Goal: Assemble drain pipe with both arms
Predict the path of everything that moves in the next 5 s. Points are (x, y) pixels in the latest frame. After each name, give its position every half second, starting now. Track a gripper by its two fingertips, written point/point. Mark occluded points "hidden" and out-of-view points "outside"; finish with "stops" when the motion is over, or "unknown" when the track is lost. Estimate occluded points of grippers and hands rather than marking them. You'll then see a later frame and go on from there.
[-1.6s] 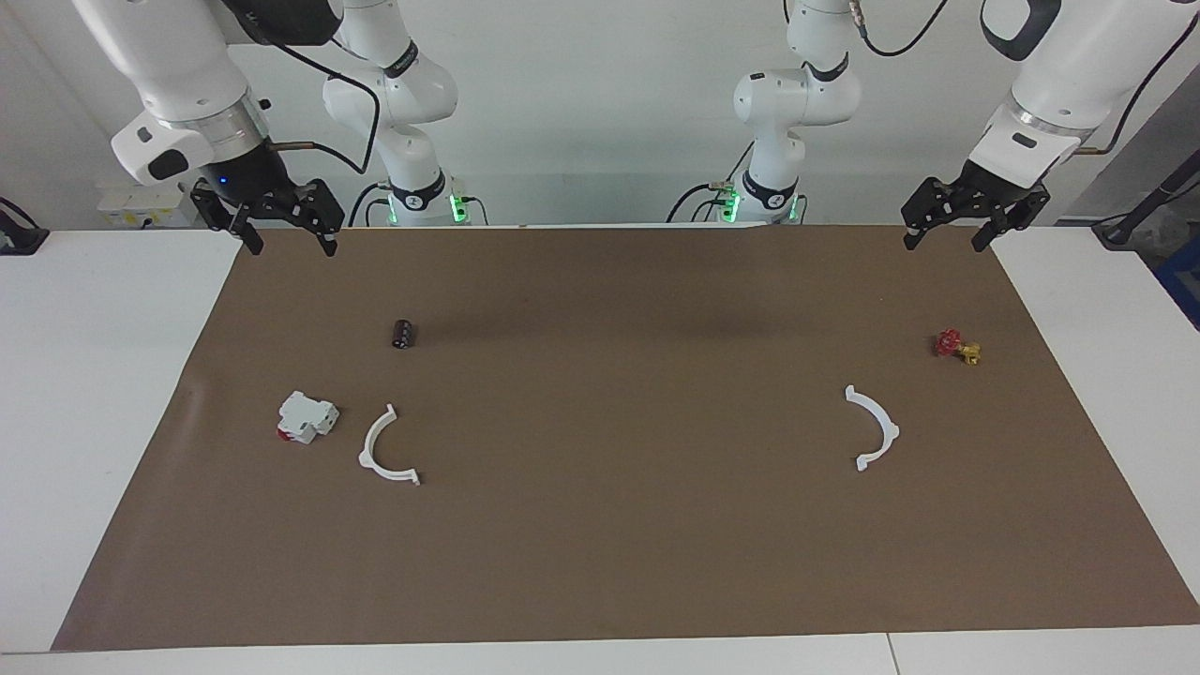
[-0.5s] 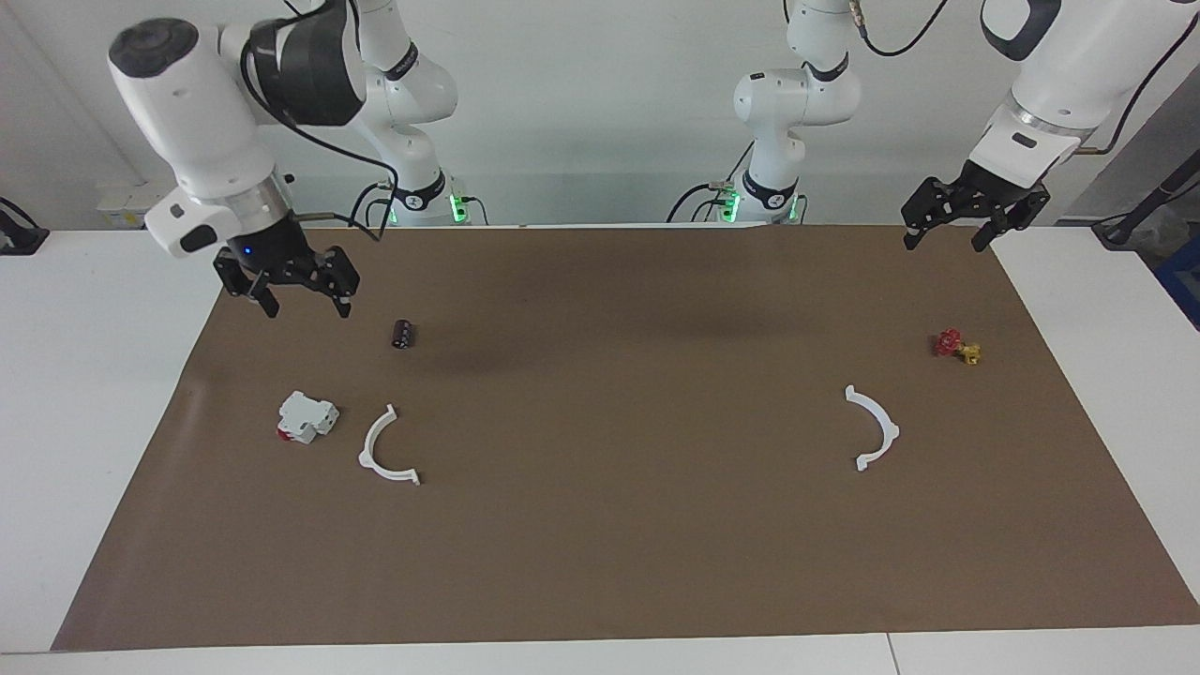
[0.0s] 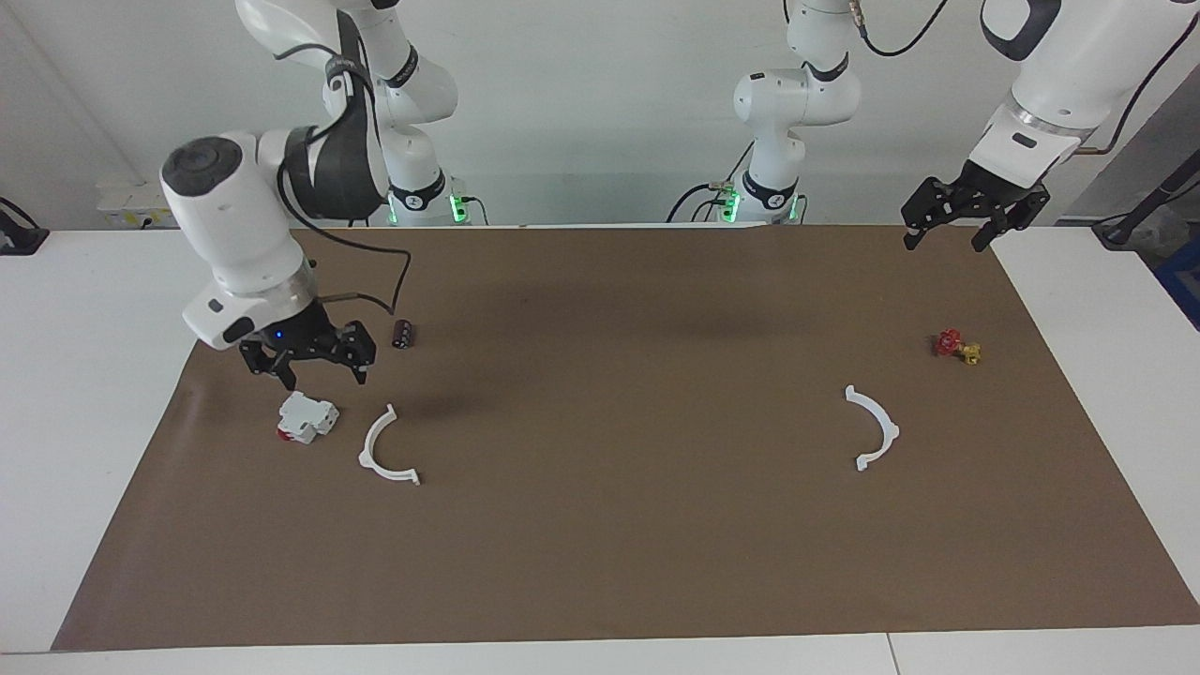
white half-ring pipe clamp: (382, 448) (382, 448) (382, 451) (402, 452) (481, 430) (559, 410) (606, 402) stops
white half-ring pipe clamp: (876, 426) (876, 426) (876, 426) (876, 426) (876, 426) (876, 426) (876, 426) (876, 427) (878, 431) (881, 438) (808, 435)
robot's left gripper: (914, 244)/(978, 244) (914, 244)/(978, 244) (908, 243)/(972, 245) (904, 251)/(967, 252) (888, 304)/(943, 304) (870, 383)/(918, 382) (875, 426)/(918, 423) (876, 441)/(916, 438) (890, 442)/(902, 441) (893, 447)/(905, 446) (821, 445)/(833, 445)
robot's right gripper: (311, 425)/(373, 413) (329, 463)/(383, 439) (346, 477)/(382, 460) (363, 473)/(375, 468) (471, 439)/(483, 436) (555, 406)/(566, 403) (585, 409)/(596, 407) (586, 406)/(597, 404) (589, 401)/(604, 399) (553, 401)/(606, 393) (413, 389)/(477, 392)

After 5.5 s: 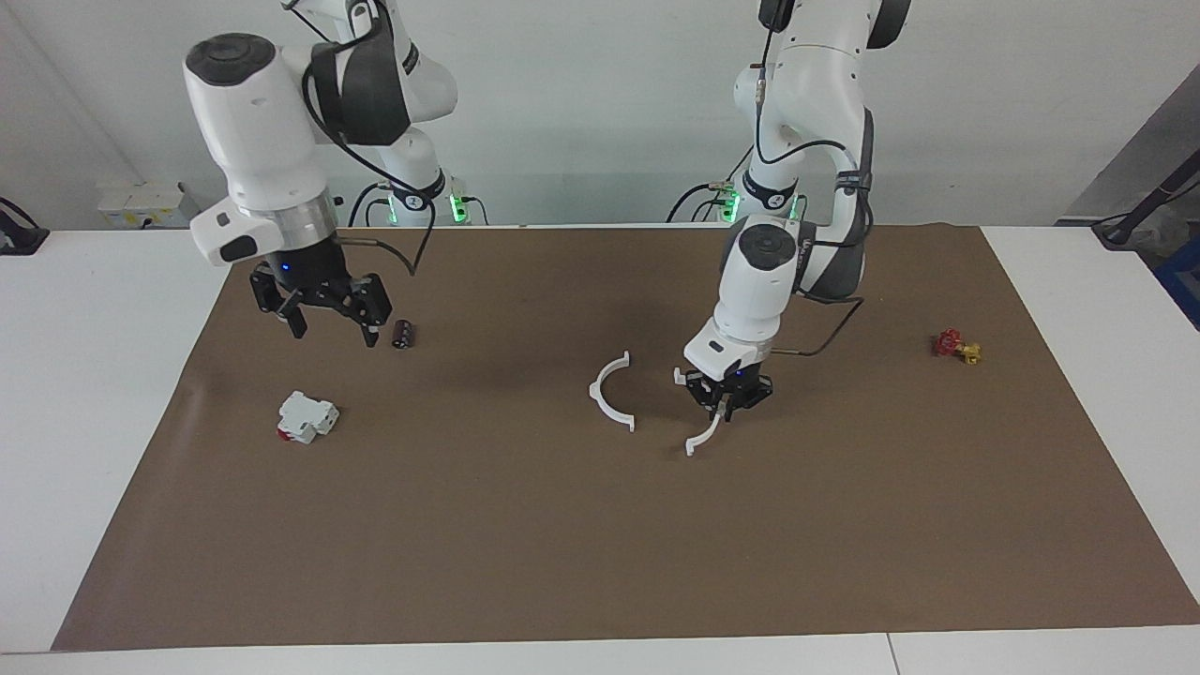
white half-ring pipe clamp: (703, 409) (668, 394) (658, 390) stops
robot's left gripper: (710, 417)/(721, 418) (671, 398)/(682, 399) (669, 400)/(680, 401) (663, 398)/(674, 399) (662, 399)/(673, 400) (660, 401)/(671, 402) (660, 401)/(671, 402) (660, 400)/(671, 402) (652, 398)/(674, 400) (640, 389)/(689, 394) (703, 367)/(758, 368)
robot's right gripper: (296, 325)/(363, 333) (253, 239)/(322, 247) (260, 240)/(328, 248) stops

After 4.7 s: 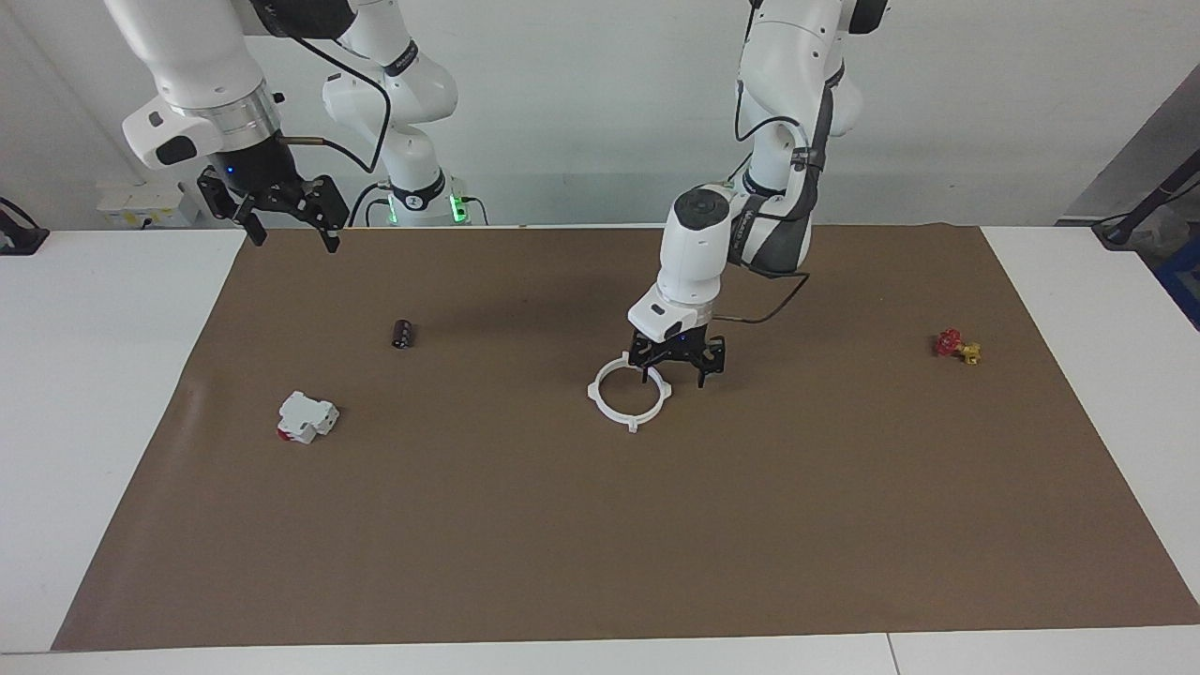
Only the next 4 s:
robot's left gripper: (649, 381)/(700, 384) (747, 355)/(804, 358) (851, 322)/(912, 328) (887, 273)/(955, 278) (895, 243)/(965, 250) (894, 241)/(963, 248) (889, 237)/(957, 244) (899, 229)/(967, 235) (891, 228)/(960, 234)

